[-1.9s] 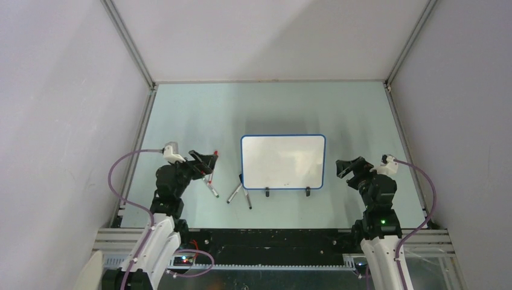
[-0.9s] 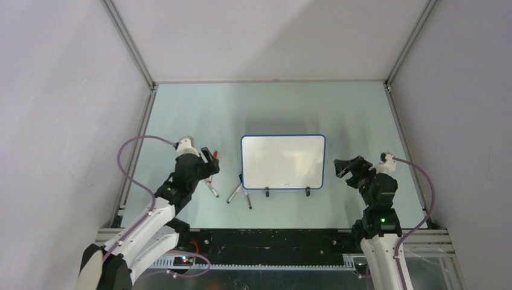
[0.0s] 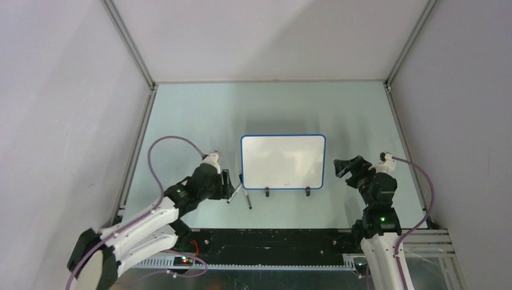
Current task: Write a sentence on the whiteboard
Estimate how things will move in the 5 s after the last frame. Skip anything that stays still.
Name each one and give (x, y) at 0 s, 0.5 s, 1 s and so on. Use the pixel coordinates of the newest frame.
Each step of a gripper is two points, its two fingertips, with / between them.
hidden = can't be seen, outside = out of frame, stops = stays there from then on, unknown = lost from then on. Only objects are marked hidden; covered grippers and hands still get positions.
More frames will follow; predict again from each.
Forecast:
white marker with blue ink: (236, 191) (236, 191) (234, 188) (227, 174) (227, 162) (242, 155) (254, 152) (259, 154) (261, 160) (264, 164) (267, 164)
blue marker cap: hidden hidden hidden hidden (228, 146) (243, 137) (255, 133) (260, 136) (263, 141) (267, 145) (269, 145)
robot's left gripper: (220, 189)/(233, 189) (225, 191)/(234, 193) (229, 191)/(230, 191) (219, 181)/(219, 181) (226, 170)/(226, 170) (243, 162)/(243, 162) (255, 160)/(255, 160) (261, 160)/(261, 160) (261, 168)/(261, 168) (265, 173)/(265, 173) (266, 173)/(266, 173)
robot's right gripper: (335, 160)/(350, 168) (335, 161)/(350, 169) (334, 161)/(349, 169) (334, 161)/(349, 169) (325, 162)/(338, 164) (302, 159)/(311, 158) (279, 169)/(287, 164) (265, 181)/(272, 173) (267, 166)/(274, 160) (264, 157)/(267, 154) (263, 159)/(264, 158)

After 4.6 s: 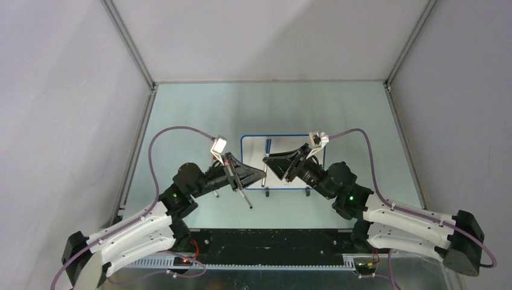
white marker with blue ink: (266, 165) (268, 164) (274, 170) (275, 184) (275, 191) (273, 191) (267, 176) (263, 159) (261, 156) stops
blue marker cap: (268, 146) (270, 145) (270, 152) (268, 168) (265, 177) (264, 176) (256, 165) (249, 149) (245, 147) stops
robot's left gripper: (266, 173)/(266, 173) (267, 172)/(268, 173) (262, 159)/(268, 164) (257, 159)/(266, 162) (261, 169)/(268, 171) (266, 173)/(267, 173) (259, 163)/(259, 163) (252, 144)/(252, 144) stops
robot's right gripper: (264, 158)/(268, 155) (265, 158)/(265, 158) (272, 159)/(272, 159) (271, 181)/(271, 181) (268, 186)/(268, 186) (266, 185)/(266, 185) (268, 183)/(276, 170) (262, 165)/(268, 154) (263, 155)/(267, 148) (255, 157)/(258, 153) (253, 158)/(256, 154)

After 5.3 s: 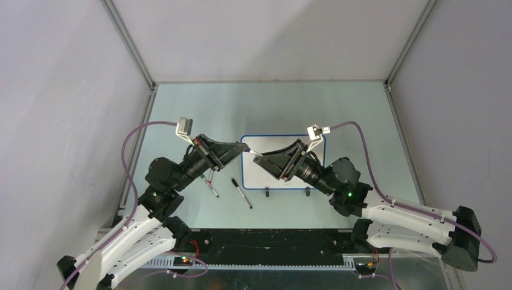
white marker with blue ink: (259, 155) (260, 156) (262, 157) (264, 158) (265, 158) (264, 158) (263, 157) (261, 156) (265, 159) (288, 165) (300, 172)
blue marker cap: (243, 147) (244, 147) (246, 148) (249, 148) (249, 149) (248, 148) (247, 147) (245, 147) (243, 147) (222, 134) hidden
robot's left gripper: (248, 144)/(248, 144) (249, 144)/(249, 144) (251, 143)/(251, 143) (251, 144)/(251, 144) (251, 144)/(251, 144) (248, 143)/(248, 143) (250, 143)/(250, 143) (248, 142)/(248, 142) (245, 142)/(245, 142) (220, 138)/(220, 138) (212, 169)/(212, 169)
robot's right gripper: (255, 158)/(256, 155) (256, 158)/(257, 157) (257, 160)/(260, 156) (260, 159)/(264, 154) (258, 159)/(262, 154) (258, 159)/(262, 154) (256, 159)/(259, 154) (257, 157)/(258, 156) (261, 160)/(262, 159) (287, 167)/(288, 167) (299, 174)/(300, 174)

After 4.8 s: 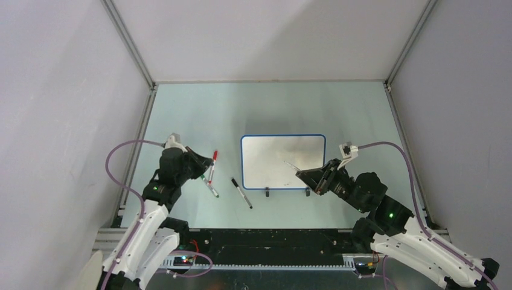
white marker with blue ink: (299, 170) (302, 177) (303, 179) (304, 180) (313, 181) (325, 187) (323, 187) (314, 182) (301, 164) (302, 153) (302, 141)
robot's left gripper: (210, 161)/(210, 161) (215, 172)/(215, 172) (220, 177)/(221, 177) (214, 168)/(230, 164) (212, 164)/(228, 164) (211, 161)/(227, 162) (212, 162)/(229, 164) (217, 164)/(232, 166) (221, 165)/(236, 168) (223, 159)/(236, 161) (234, 157)/(246, 161)
robot's right gripper: (297, 172)/(298, 172) (300, 178)/(301, 178) (302, 181)/(303, 180) (303, 182)/(304, 182) (309, 182)/(310, 182) (323, 189)/(324, 190) (324, 192)/(325, 192) (311, 185)/(312, 185) (297, 162)/(299, 162) (302, 127)/(303, 127) (303, 138)/(305, 138)

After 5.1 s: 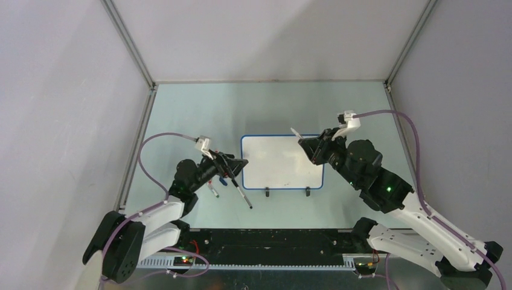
white marker with blue ink: (302, 139) (290, 145) (279, 151) (272, 151) (271, 151) (267, 152) (268, 151) (273, 150) stops
robot's left gripper: (234, 155)/(246, 160) (235, 156)/(247, 158) (241, 159)/(246, 160) (243, 161)/(245, 161) (240, 164)/(244, 166) (243, 168)/(247, 168) (248, 170)/(249, 170) (243, 168)/(249, 170) (229, 160)/(244, 164) (224, 162)/(240, 167) (237, 167)/(247, 172)
robot's right gripper: (301, 140)/(302, 139) (281, 149)/(282, 149) (274, 151)/(275, 150) (269, 152)/(271, 151) (268, 152)/(270, 151) (264, 152)/(266, 152) (265, 151)/(267, 151) (269, 151)/(271, 151) stops

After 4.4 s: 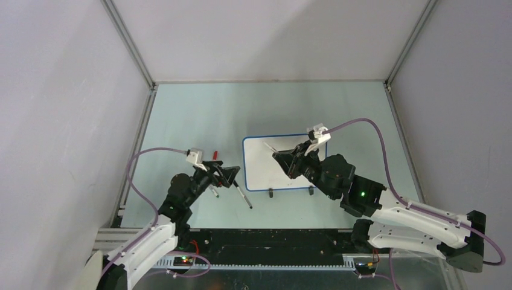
white marker with blue ink: (277, 152) (275, 153) (273, 154) (268, 155) (265, 155) (264, 155) (261, 154) (259, 152) stops
robot's left gripper: (223, 162)/(238, 166) (233, 165)/(246, 171) (247, 169)/(252, 172) (246, 171)/(248, 172) stops
robot's right gripper: (275, 153)/(276, 152) (272, 153)/(274, 153) (269, 154)/(271, 154) (267, 156)/(268, 155) (264, 156)/(265, 155) (263, 156)/(264, 155) (260, 155)/(261, 154) (257, 154)/(258, 153) (257, 154)/(259, 154) (258, 152)/(260, 152) (258, 149)/(259, 149)

